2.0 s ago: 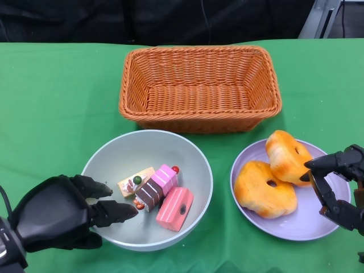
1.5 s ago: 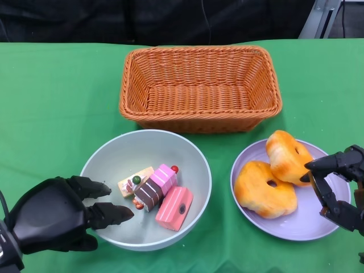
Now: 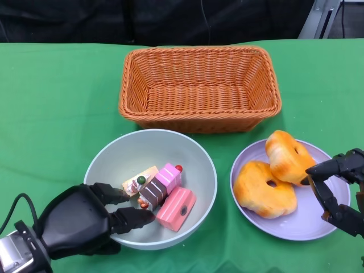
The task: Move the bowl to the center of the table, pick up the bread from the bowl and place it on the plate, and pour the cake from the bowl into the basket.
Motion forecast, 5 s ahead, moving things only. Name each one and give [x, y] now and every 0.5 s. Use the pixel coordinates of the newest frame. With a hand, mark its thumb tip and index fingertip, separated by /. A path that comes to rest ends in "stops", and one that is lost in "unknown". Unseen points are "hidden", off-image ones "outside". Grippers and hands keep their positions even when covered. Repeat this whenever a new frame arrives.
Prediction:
pale blue bowl: [151, 189] [153, 189] [154, 188] [162, 194] [163, 197] [162, 189] [160, 181] [162, 174] [166, 163] [178, 134] [191, 109]
bright pink layered cake slice: [169, 177] [170, 177] [172, 176] [182, 183] [183, 185] [184, 177] [183, 168] [187, 160] [191, 150] [201, 122] [212, 98]
chocolate layered cake slice: [153, 193] [155, 193] [157, 193] [166, 199] [167, 201] [167, 193] [165, 186] [169, 179] [173, 169] [183, 142] [194, 118]
salmon pink cake slice: [176, 209] [178, 208] [180, 207] [190, 215] [191, 218] [193, 209] [193, 201] [199, 195] [204, 185] [215, 157] [226, 130]
yellow cake slice: [140, 181] [142, 181] [144, 181] [155, 186] [156, 188] [156, 179] [154, 172] [157, 166] [160, 157] [170, 132] [179, 112]
left robot hand: [119, 248]/[154, 217] [123, 247]/[154, 221] [127, 246]/[155, 226] [133, 251]/[157, 235] [132, 253]/[153, 240] [132, 248]/[143, 239] [134, 244]/[136, 240] [136, 242]/[136, 237] [139, 233]/[140, 226] [151, 206]/[152, 194] [165, 180]/[166, 161]
right robot hand: [311, 178]/[307, 171] [311, 177]/[306, 170] [311, 175]/[306, 168] [310, 176]/[305, 168] [309, 176]/[303, 169] [308, 177]/[303, 169] [306, 177]/[301, 170] [305, 178]/[300, 171] [302, 179]/[297, 172] [293, 186]/[288, 179] [287, 192]/[282, 184]

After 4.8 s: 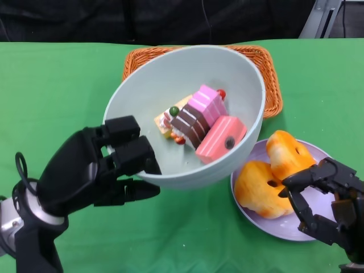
pale blue bowl: [185, 117] [199, 97] [212, 83] [219, 78] [217, 72] [221, 62] [232, 52] [243, 43] [245, 38] [240, 33] [238, 28]
bright pink layered cake slice: [208, 106] [219, 87] [229, 75] [234, 71] [231, 65] [234, 55] [244, 45] [253, 37] hidden hidden hidden
chocolate layered cake slice: [189, 126] [201, 105] [212, 90] [217, 85] [214, 79] [217, 69] [228, 60] hidden hidden hidden hidden
salmon pink cake slice: [221, 140] [234, 115] [241, 101] hidden hidden hidden hidden hidden hidden hidden hidden
yellow cake slice: [175, 117] [186, 105] [197, 96] [203, 91] [201, 85] [200, 79] hidden hidden hidden hidden hidden
left robot hand: [159, 190]/[159, 175] [175, 166]/[175, 139] [189, 148]/[190, 112] [196, 141]/[198, 102] [197, 134]/[199, 95] [202, 123]/[206, 83] [214, 112]/[216, 70] [225, 100]/[224, 55] [230, 92]/[224, 44] [230, 81]/[219, 33] [231, 70]/[214, 24]
right robot hand: [288, 191]/[283, 183] [286, 194]/[280, 186] [284, 198]/[277, 191] [281, 201]/[275, 194] [278, 202]/[271, 194] [274, 203]/[268, 195] [271, 206]/[264, 198] [267, 209]/[260, 201] [265, 211]/[258, 203] [264, 212]/[257, 205] [262, 213]/[256, 206]

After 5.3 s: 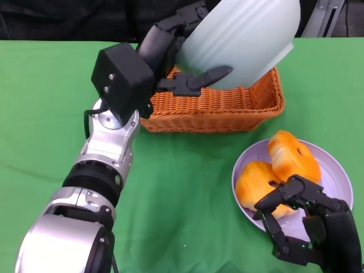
pale blue bowl: [239, 28] [236, 29] [231, 29] [231, 31] [235, 34] [240, 22] [241, 19] [239, 18] [236, 15] [231, 13] [236, 6]
yellow cake slice: hidden hidden hidden hidden hidden [255, 99] [248, 96] stops
left robot hand: [231, 69]/[213, 24] [229, 61]/[206, 21] [221, 47]/[194, 15] [219, 40]/[191, 16] [217, 33]/[190, 15] [219, 18]/[192, 6] [217, 7]/[191, 2] [214, 4]/[188, 1] [208, 0]/[183, 0] [205, 0]/[180, 0] [216, 12]/[186, 0]

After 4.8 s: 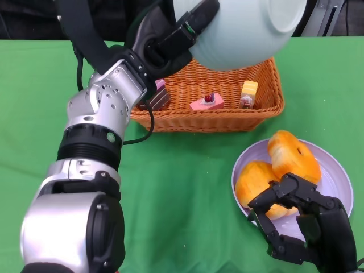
pale blue bowl: [238, 8] [232, 2] [215, 8] [195, 25] [169, 43] [142, 62] [126, 96] [122, 134] [126, 161] [133, 178] [139, 190]
left robot hand: [216, 2]/[187, 0] [216, 32]/[184, 0] [196, 59]/[172, 12] [174, 87]/[161, 44] [152, 112]/[149, 83] [131, 135]/[136, 122] [118, 169]/[124, 160] [117, 206]/[125, 199] [120, 230]/[130, 224] [125, 244]/[135, 239] [129, 254]/[139, 248]
right robot hand: [254, 213]/[249, 205] [255, 212]/[250, 205] [257, 211]/[252, 204] [259, 209]/[254, 203] [262, 208]/[257, 201] [265, 205]/[261, 198] [274, 200]/[269, 193] [282, 195]/[279, 187] [288, 191]/[285, 183] [291, 189]/[288, 182] [291, 189]/[288, 182]

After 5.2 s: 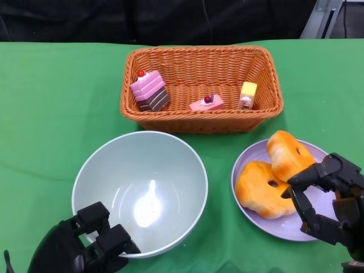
pale blue bowl: [140, 195] [138, 194] [137, 192] [137, 194] [133, 198] [138, 188] [142, 185] [143, 189] [143, 189] [143, 189] [134, 190]
left robot hand: [129, 259]/[139, 253] [130, 259]/[142, 253] [130, 258]/[143, 250] [126, 262]/[144, 250] [125, 268]/[151, 247] [135, 269]/[157, 225] [135, 267]/[149, 201] [126, 264]/[131, 180] [105, 212]/[94, 161] [113, 201]/[119, 188] [103, 209]/[111, 212]
right robot hand: [291, 189]/[288, 182] [289, 189]/[286, 182] [289, 189]/[285, 182] [289, 190]/[285, 182] [288, 190]/[285, 182] [287, 192]/[283, 184] [286, 193]/[282, 186] [285, 193]/[281, 186] [285, 192]/[281, 185] [283, 192]/[280, 184] [287, 194]/[282, 187]

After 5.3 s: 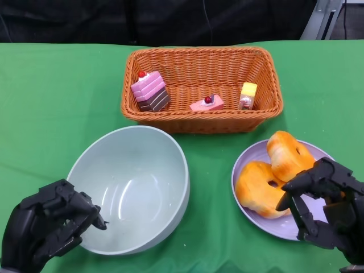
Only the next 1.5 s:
pale blue bowl: [128, 191] [133, 190] [139, 189] [144, 188]
left robot hand: [97, 214]/[106, 227] [96, 213]/[106, 224] [95, 212]/[106, 222] [94, 210]/[106, 219]

